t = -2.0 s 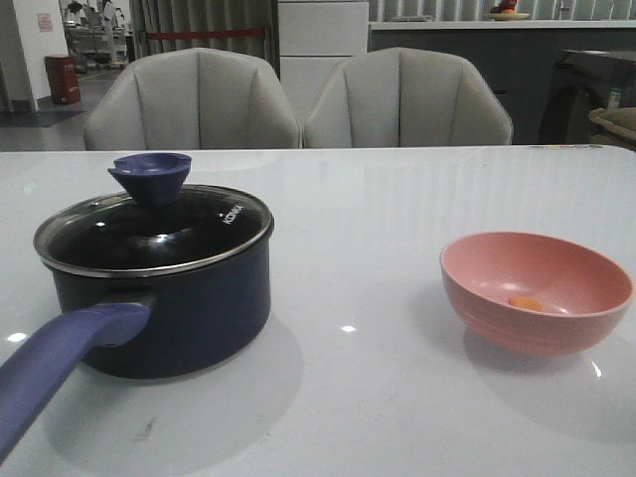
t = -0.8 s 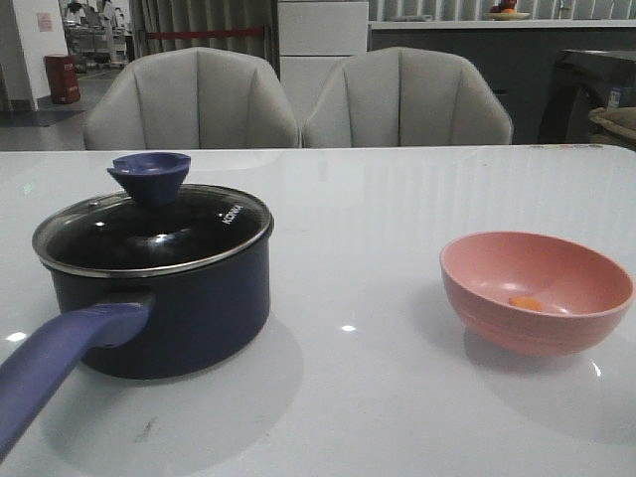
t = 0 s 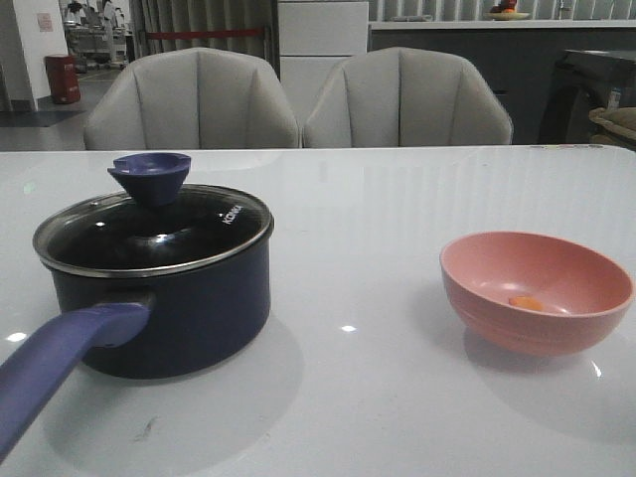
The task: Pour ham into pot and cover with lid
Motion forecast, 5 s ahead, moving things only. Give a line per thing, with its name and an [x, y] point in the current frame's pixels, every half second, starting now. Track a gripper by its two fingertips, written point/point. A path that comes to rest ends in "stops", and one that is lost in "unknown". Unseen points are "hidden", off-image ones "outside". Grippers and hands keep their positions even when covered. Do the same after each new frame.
glass pot lid with blue knob: [154, 223] [154, 223] [154, 223] [154, 223] [154, 223] [154, 223] [154, 223] [154, 223] [154, 223] [157, 217] [160, 204]
robot's left gripper: outside outside outside outside [51, 38]/[140, 25] [134, 106]/[218, 106] [134, 130]/[219, 118] [142, 153]/[226, 139] [138, 185]/[224, 172] [156, 186]/[218, 176] [159, 186]/[215, 176]

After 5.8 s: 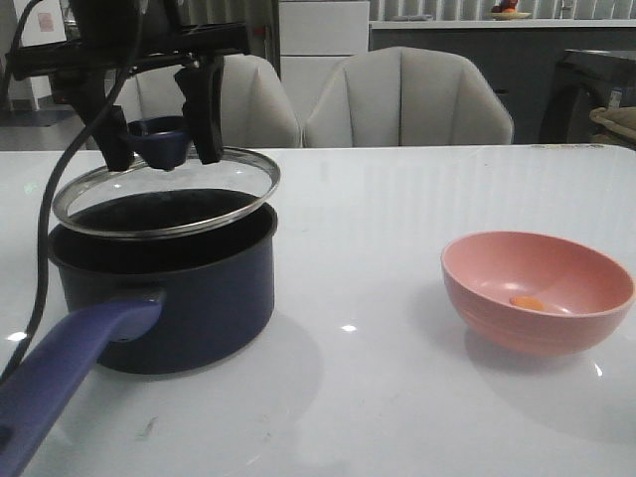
glass pot lid with blue knob: [166, 185] [64, 147] [4, 213] [3, 275] [6, 296] [8, 308] stops
robot's left gripper: [162, 142]/[216, 132] [15, 91]/[71, 83] outside outside outside outside outside outside stops

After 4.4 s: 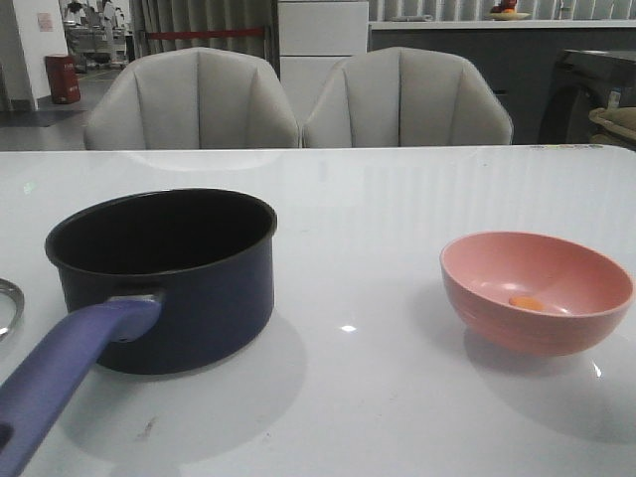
pink bowl: [537, 292] [537, 292] [537, 292] [536, 291] [481, 241] [354, 127] [242, 60] [179, 56] [158, 48] [138, 26] [139, 9]
orange ham slices: [528, 308] [528, 308] [528, 308] [526, 307] [471, 264] [348, 167] [242, 112] [188, 117] [167, 107] [143, 72] [125, 47]
robot's right gripper: outside outside outside [616, 292]/outside [603, 275]/[625, 278] [449, 117]/[469, 116] [296, 10]/[316, 7] outside outside outside outside

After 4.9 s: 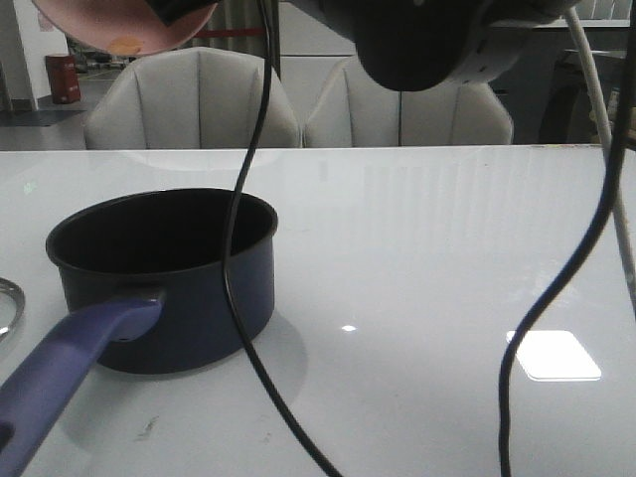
pink bowl: [124, 10] [176, 8] [189, 18] [345, 46] [474, 149] [519, 270] [526, 291] stops
robot's right gripper: outside outside outside [402, 1]/[420, 2] [539, 127]/[559, 126] [597, 263]/[621, 263] [586, 219]/[632, 219] [586, 57]/outside outside outside outside

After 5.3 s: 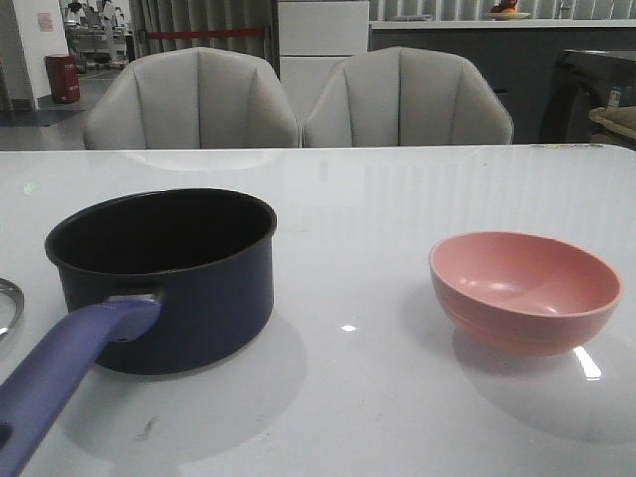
glass pot lid with blue knob: [8, 308] [8, 308] [8, 308] [8, 308] [8, 308] [8, 308] [9, 308] [12, 309] [13, 309] [12, 297] [12, 239]

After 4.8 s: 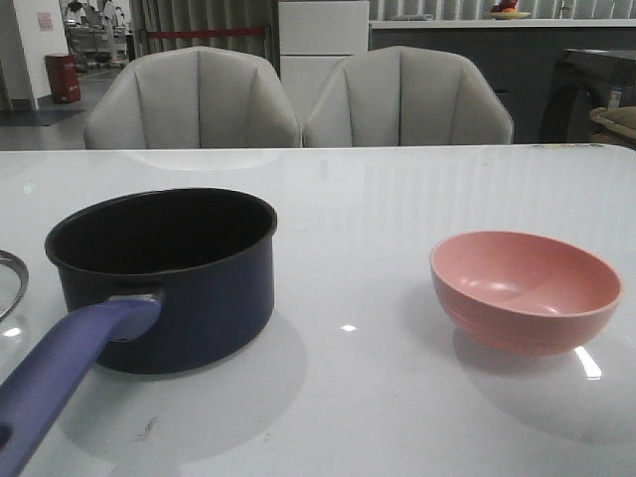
glass pot lid with blue knob: [10, 284] [14, 190] [61, 154] [121, 181] [135, 189] [148, 197] [160, 204] [161, 211] [160, 217] stops
robot's left gripper: outside outside [47, 101]/[93, 94] [120, 129]/[164, 125] [178, 148]/[221, 145] [170, 143]/[212, 140] [163, 153]/[206, 151] [163, 156]/[210, 153] [163, 155]/[220, 150] [82, 52]/[145, 45] outside

